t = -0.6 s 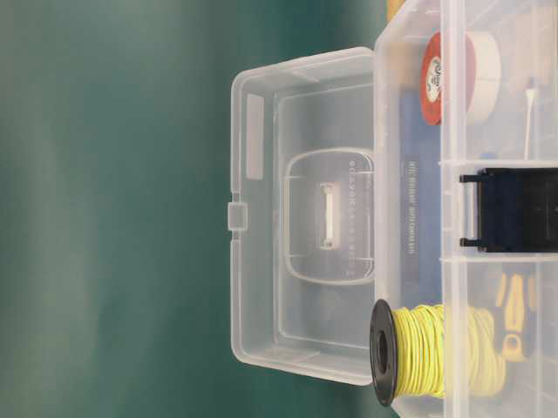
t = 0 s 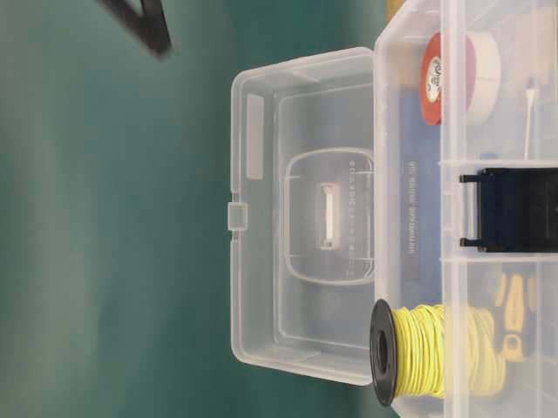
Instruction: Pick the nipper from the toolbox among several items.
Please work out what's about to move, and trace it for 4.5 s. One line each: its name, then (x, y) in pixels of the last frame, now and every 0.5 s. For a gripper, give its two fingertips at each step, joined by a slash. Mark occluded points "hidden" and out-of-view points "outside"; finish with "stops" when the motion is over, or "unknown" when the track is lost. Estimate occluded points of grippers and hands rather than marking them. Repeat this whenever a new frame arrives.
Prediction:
blue-handled nipper: (493, 226) (493, 226) (493, 226) (472, 224) (369, 215) (266, 205) hidden hidden hidden hidden
black robot gripper: (170, 50)/(162, 57) (332, 131)/(322, 139) (466, 199)/(454, 206) (476, 215)/(464, 219) (368, 200)/(360, 204) (259, 179)/(253, 185) outside outside (430, 107)/(406, 131) (239, 45)/(218, 80)

